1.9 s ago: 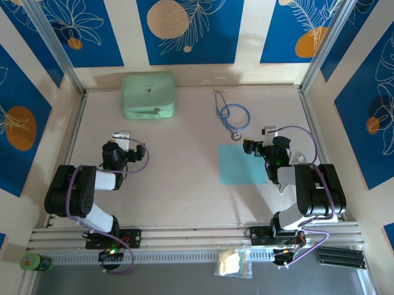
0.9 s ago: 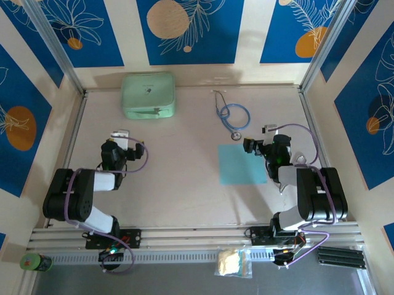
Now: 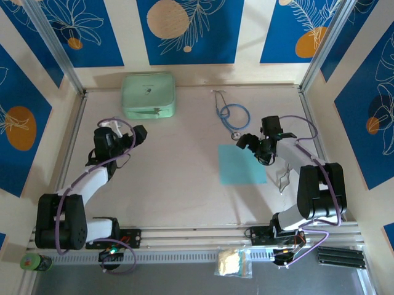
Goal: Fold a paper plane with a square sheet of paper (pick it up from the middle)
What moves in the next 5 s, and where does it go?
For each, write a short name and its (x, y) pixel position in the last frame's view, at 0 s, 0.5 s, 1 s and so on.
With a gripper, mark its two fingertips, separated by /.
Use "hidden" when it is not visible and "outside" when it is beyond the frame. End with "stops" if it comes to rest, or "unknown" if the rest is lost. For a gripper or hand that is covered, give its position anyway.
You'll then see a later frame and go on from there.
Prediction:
light blue paper sheet: (242, 164) (242, 164) (228, 166) (201, 165) (196, 165) stops
robot's left gripper: (128, 135)/(143, 128) (134, 141)/(147, 133) (138, 145)/(150, 135) (149, 148)/(164, 138) (172, 155)/(192, 153) (186, 158)/(206, 163) (187, 159)/(205, 165) (188, 161)/(205, 167) (189, 162)/(205, 167) (189, 162)/(203, 166) (192, 162)/(198, 163)
robot's right gripper: (241, 147)/(257, 157) (241, 158)/(258, 169) (227, 161)/(244, 173) (201, 154)/(214, 167) (228, 139)/(243, 153) (240, 143)/(254, 157) stops

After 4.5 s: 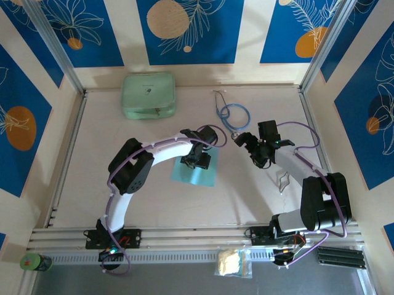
robot's left gripper: (190, 162)/(203, 166) (192, 161)/(198, 162) (195, 155)/(200, 153) (192, 160)/(196, 159) (188, 163)/(195, 161) (179, 166)/(194, 163) (180, 166)/(193, 165) stops
robot's right gripper: (239, 144)/(254, 159) (238, 142)/(252, 157) (223, 139)/(232, 147) (206, 155)/(209, 156) (205, 162)/(207, 163) (203, 162)/(205, 163) (203, 161)/(205, 163) (209, 154)/(212, 156) stops

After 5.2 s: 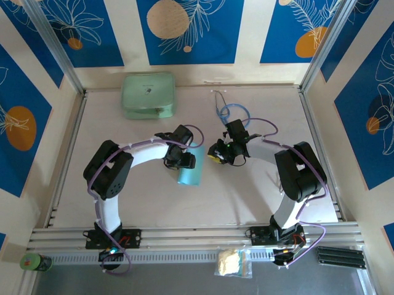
robot's left gripper: (180, 166)/(191, 167) (180, 167)/(191, 168) (179, 167)/(191, 168) (179, 168)/(191, 169) (179, 168)/(191, 170) (179, 168)/(191, 170) (179, 168)/(191, 170) (179, 165)/(192, 166) (181, 158)/(188, 157) (188, 161)/(191, 160) (184, 163)/(187, 163)
robot's right gripper: (210, 155)/(214, 158) (210, 156)/(214, 158) (210, 156)/(213, 158) (204, 159)/(207, 161) (203, 161)/(206, 163) (200, 160)/(201, 161) stops

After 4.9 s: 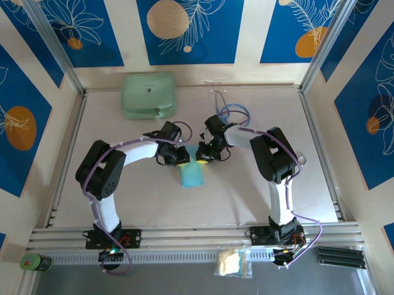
robot's left gripper: (185, 163)/(188, 162) (181, 165)/(184, 165) (186, 162)/(189, 161) (183, 171)/(185, 171) (183, 168)/(185, 167) (185, 162)/(187, 161) (174, 157)/(176, 156) (182, 155)/(185, 154) (171, 151)/(174, 150) (183, 153)/(185, 152) (168, 148)/(170, 147)

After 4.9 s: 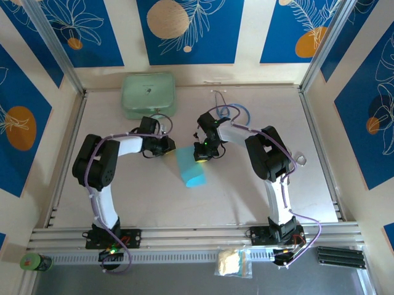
robot's left gripper: (172, 150)/(174, 148) (176, 146)/(178, 144) (183, 158)/(185, 157) (184, 158)/(185, 158) (185, 158)/(186, 157) (185, 155)/(187, 154) (191, 167)/(193, 166) (189, 176)/(191, 176) (193, 178)/(195, 177) (190, 184)/(192, 183) (188, 181)/(189, 180)
robot's right gripper: (199, 162)/(200, 162) (199, 162)/(200, 161) (200, 160)/(201, 159) (199, 151)/(200, 151) (199, 157)/(200, 157) (201, 162)/(202, 162) stops

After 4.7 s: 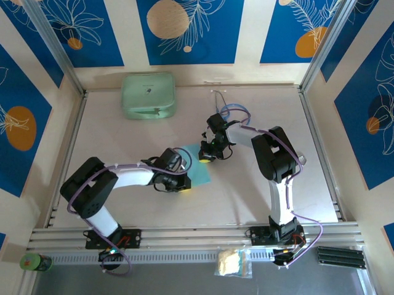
robot's left gripper: (189, 189)/(190, 188) (185, 164)/(186, 163) (185, 158)/(186, 157) (185, 159)/(186, 158) (186, 158)/(186, 158) (186, 158)/(186, 158) (186, 159)/(187, 158) (188, 158)/(189, 157) (186, 157)/(188, 157) (175, 141)/(177, 140) (164, 146)/(173, 141)
robot's right gripper: (202, 161)/(202, 161) (202, 161)/(202, 161) (202, 159)/(203, 159) (190, 166)/(190, 166) (190, 171)/(190, 171) (194, 176)/(194, 176) (200, 184)/(200, 184) (197, 176)/(197, 176) (197, 177)/(197, 177) (195, 174)/(195, 174) (190, 153)/(192, 153)

